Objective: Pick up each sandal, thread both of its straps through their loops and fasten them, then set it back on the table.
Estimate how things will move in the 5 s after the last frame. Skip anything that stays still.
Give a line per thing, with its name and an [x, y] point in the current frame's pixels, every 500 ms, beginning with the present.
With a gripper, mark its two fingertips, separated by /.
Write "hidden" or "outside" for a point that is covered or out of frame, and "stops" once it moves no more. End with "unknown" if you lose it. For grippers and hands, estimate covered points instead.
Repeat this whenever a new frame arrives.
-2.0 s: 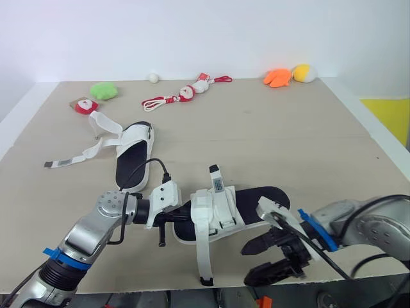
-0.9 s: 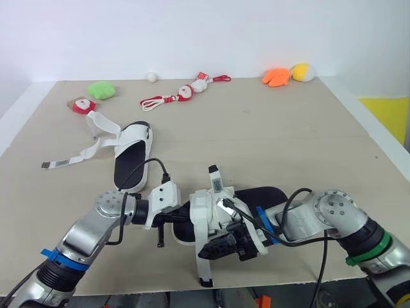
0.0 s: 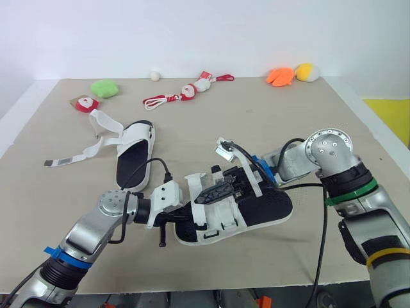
right gripper: [195, 200]/[194, 202] [201, 204]/[200, 206] [204, 206]/[203, 208] [205, 207]/[205, 210] [203, 209]/[204, 212] [206, 220]/[207, 222] [216, 224]/[217, 240] [227, 227]/[232, 262] [229, 233]/[237, 269] [222, 233]/[227, 251] [215, 233]/[217, 237]

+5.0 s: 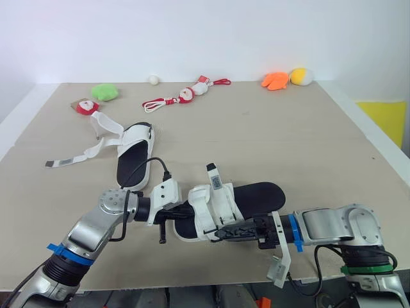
white and black sandal: [228, 210] [228, 210] [228, 210] [227, 210] [227, 209] [226, 209] [226, 209] [224, 204] stops
right gripper: [215, 233]/[217, 237] [214, 240]/[216, 244] [220, 253]/[222, 256] [203, 216]/[204, 219] [191, 192]/[192, 195] [189, 189]/[190, 191] [188, 187]/[189, 189] [192, 183]/[193, 185] [188, 184]/[189, 186] [188, 186]/[190, 189] [188, 189]/[190, 191]

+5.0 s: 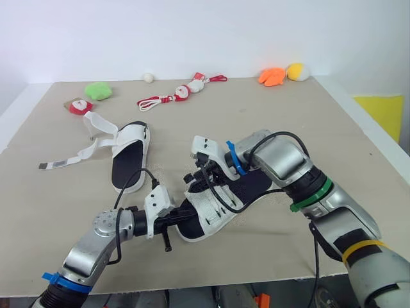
white and black sandal: [224, 203] [225, 203] [225, 203] [226, 196] [259, 164] [315, 138] [332, 149] [336, 150] [336, 150] [338, 150] [340, 151]
white and black sandal: [127, 153] [127, 153] [127, 153] [127, 153] [127, 153] [127, 153] [127, 153] [127, 153] [127, 153] [134, 153] [140, 154]
left gripper: [198, 210]/[199, 214] [198, 212]/[199, 216] [197, 211]/[198, 215] [186, 195]/[194, 209] [176, 171]/[193, 198] [179, 160]/[196, 186] [169, 155]/[187, 179] [143, 146]/[166, 166] [109, 124]/[132, 141] [123, 128]/[140, 139] [137, 132]/[147, 138]
right gripper: [188, 189]/[190, 191] [216, 171]/[215, 176] [225, 174]/[225, 180] [216, 190]/[219, 193] [249, 153]/[251, 157] [310, 120]/[312, 125] [324, 118]/[330, 129] [293, 110]/[272, 114] [248, 115]/[234, 146] [244, 111]/[232, 141] [240, 107]/[229, 137]

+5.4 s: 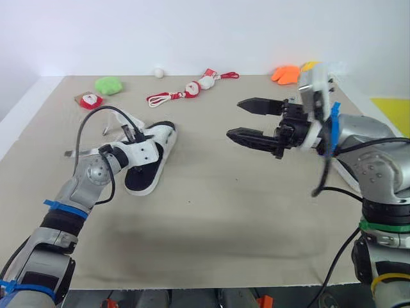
white and black sandal: [342, 151] [341, 151] [341, 150] [340, 150] [338, 150] [337, 151] [335, 151] [331, 151] [327, 151] stops
white and black sandal: [145, 154] [168, 188] [182, 211] [181, 214] [179, 214] [178, 214] [177, 214] [175, 214] [173, 215] [173, 212] [173, 208]
left gripper: [149, 135]/[153, 137] [173, 181]/[176, 184] [188, 210]/[190, 213] [189, 205]/[186, 216] [186, 188]/[178, 209] [175, 174]/[176, 188] [164, 160]/[174, 167] [168, 157]/[171, 169] [171, 155]/[168, 170] [172, 143]/[170, 155] [172, 130]/[173, 135]
right gripper: [237, 104]/[226, 133] [243, 140]/[241, 170] [244, 171]/[247, 201] [240, 185]/[241, 215] [235, 190]/[236, 215] [227, 201]/[227, 216] [218, 212]/[217, 216] [216, 211]/[215, 216] [214, 211]/[214, 216] stops

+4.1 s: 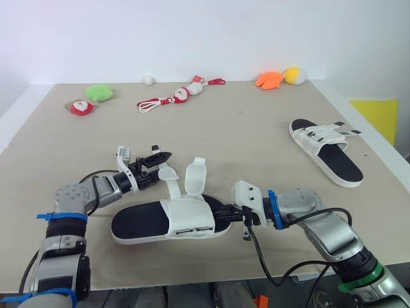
left gripper: [172, 154]/[168, 171] [172, 141]/[170, 151] [172, 127]/[173, 131] [175, 170]/[175, 173] [175, 206]/[175, 209] [162, 208]/[163, 227] [132, 196]/[143, 234] [139, 225]/[144, 260] [151, 248]/[154, 282] [162, 250]/[164, 254] [177, 196]/[178, 199]

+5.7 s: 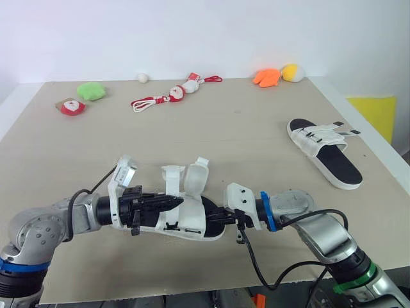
left gripper: [183, 199]/[183, 201] [183, 205]/[183, 208] [181, 205]/[181, 207] [179, 207]/[179, 210] [178, 213]/[178, 216] [178, 218]/[178, 221] [173, 223]/[177, 235] [168, 228]/[176, 251] [169, 224]/[172, 232] [154, 220]/[158, 231] [128, 217]/[138, 242]

